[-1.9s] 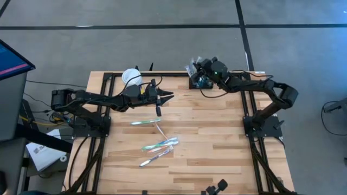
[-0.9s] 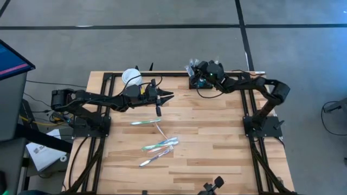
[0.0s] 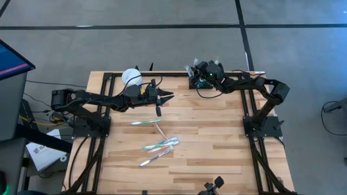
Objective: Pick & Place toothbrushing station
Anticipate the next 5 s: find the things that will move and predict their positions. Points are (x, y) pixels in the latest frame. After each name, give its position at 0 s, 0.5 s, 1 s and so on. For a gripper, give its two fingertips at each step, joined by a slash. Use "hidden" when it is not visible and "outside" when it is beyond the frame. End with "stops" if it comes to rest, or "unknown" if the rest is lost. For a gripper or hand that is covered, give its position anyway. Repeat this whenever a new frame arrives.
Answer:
robot's left gripper: (173, 94)/(174, 96) (173, 94)/(174, 96) (173, 94)/(174, 96) (173, 94)/(174, 96) (173, 94)/(174, 96) (173, 94)/(174, 96) (173, 94)/(174, 96) (172, 115)/(172, 117) (163, 119)/(163, 122) (154, 120)/(154, 123) (150, 120)/(150, 124)
robot's right gripper: (191, 67)/(193, 66) (192, 64)/(194, 63) (193, 65)/(195, 64) (193, 67)/(194, 66) (192, 68)/(194, 67) (191, 70)/(195, 66) (193, 67)/(198, 63) (192, 79)/(196, 74) (188, 94)/(190, 88) stops

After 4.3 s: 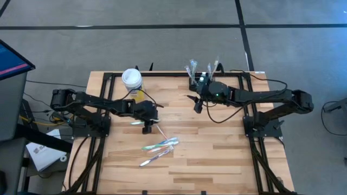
mint green toothbrush: (145, 122) (145, 122) (145, 122) (145, 121) (146, 120) (150, 115) (159, 107) (164, 102) (168, 98) (174, 96) (179, 95)
robot's left gripper: (157, 120)/(157, 123) (151, 120)/(151, 124) (149, 119)/(150, 123) (145, 120)/(146, 124) (146, 121)/(146, 121) (151, 114)/(151, 114) (159, 106)/(159, 107) (163, 102)/(163, 102) (168, 97)/(168, 98) (177, 95)/(177, 95) (179, 95)/(179, 96)
robot's right gripper: (187, 96)/(190, 90) (188, 96)/(190, 90) (188, 95)/(190, 90) (188, 95)/(190, 90) (188, 95)/(189, 90) (188, 95)/(189, 91) (187, 96)/(188, 91) (186, 95)/(188, 90) (183, 97)/(184, 92) stops

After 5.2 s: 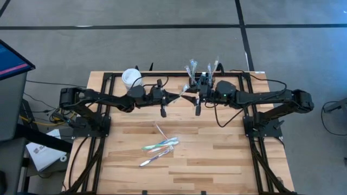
mint green toothbrush: (179, 95) (179, 95) (180, 94) (191, 86) (201, 78) (210, 73) (216, 68) (218, 66) (219, 66) (214, 69) (210, 72)
robot's right gripper: (181, 96)/(182, 91) (182, 93)/(182, 93) (182, 92)/(182, 92) (192, 84)/(192, 84) (201, 76)/(201, 76) (211, 70)/(211, 70) (218, 65)/(218, 65) (219, 63)/(219, 63) (220, 63)/(220, 63) (212, 66)/(212, 66) (210, 70)/(210, 69)

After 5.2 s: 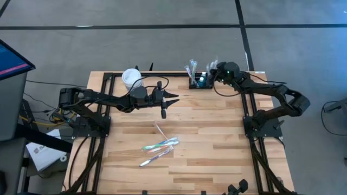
pink toothbrush: (164, 135) (164, 135) (164, 135) (164, 135) (164, 135) (164, 135) (164, 135) (164, 136) (166, 133) (169, 126) (172, 114)
blue toothbrush: (163, 143) (163, 143) (163, 143) (163, 143) (163, 143) (163, 143) (163, 143) (163, 144) (164, 139) (163, 136) (157, 135)
green toothbrush: (159, 145) (159, 145) (159, 145) (159, 145) (159, 145) (159, 145) (159, 145) (159, 146) (160, 142) (156, 147) (153, 151)
orange toothbrush: (163, 147) (163, 147) (163, 147) (163, 147) (163, 147) (163, 147) (163, 147) (163, 147) (170, 140) (173, 136) (167, 136)
robot's left gripper: (179, 96)/(179, 99) (179, 96)/(179, 99) (178, 100)/(179, 103) (170, 123)/(169, 126) (163, 127)/(162, 130) (162, 129)/(160, 133) (162, 129)/(160, 134) (161, 130)/(160, 134) (160, 131)/(160, 132) (162, 123)/(162, 124) (164, 113)/(164, 114)
robot's right gripper: (209, 70)/(210, 70) (209, 69)/(210, 68) (210, 67)/(212, 66) (201, 79)/(202, 78) (196, 89)/(197, 87) stops

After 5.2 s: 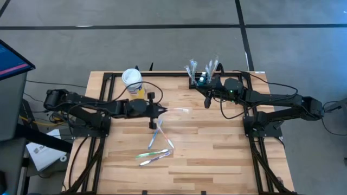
pink toothbrush: (173, 109) (175, 99) (177, 94) (179, 94) (181, 93) (183, 94) (185, 95) (188, 95) (190, 93) (192, 90) (199, 79)
robot's left gripper: (167, 109)/(167, 109) (171, 99)/(171, 100) (175, 96)/(175, 97) (180, 97)/(180, 98) (181, 95)/(181, 96) (181, 96)/(181, 97) (185, 98)/(185, 99) (186, 98)/(186, 99) (186, 97)/(186, 100) (186, 98)/(186, 101) (186, 105)/(186, 108)
robot's right gripper: (196, 89)/(197, 87) (195, 89)/(196, 87) (193, 92)/(193, 90) (192, 95)/(192, 93) (187, 95)/(188, 92) (187, 95)/(188, 90) (187, 96)/(188, 91) (187, 95)/(187, 94) (187, 94)/(187, 93) (192, 87)/(192, 87) (198, 74)/(198, 73)

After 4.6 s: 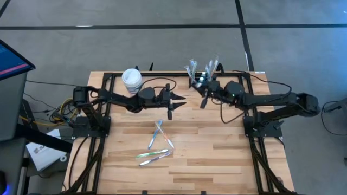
pink toothbrush: (192, 89) (200, 76) (198, 76) (195, 75) (195, 75) (195, 76) stops
robot's left gripper: (186, 99)/(186, 103) (186, 105)/(186, 109) (186, 107)/(187, 111) (186, 108)/(186, 112) (186, 109)/(186, 112) (186, 108)/(186, 112) (186, 109)/(186, 112) (186, 108)/(186, 112) (185, 110)/(185, 113) (177, 119)/(177, 122) (159, 123)/(160, 126)
robot's right gripper: (192, 84)/(192, 84) (199, 72)/(199, 72) (199, 70)/(199, 69) (194, 69)/(194, 69) (195, 70)/(196, 70) (195, 71)/(195, 71) (192, 74)/(193, 74) (192, 73)/(194, 71) (194, 71)/(197, 68) (192, 82)/(194, 78) (189, 92)/(190, 88)

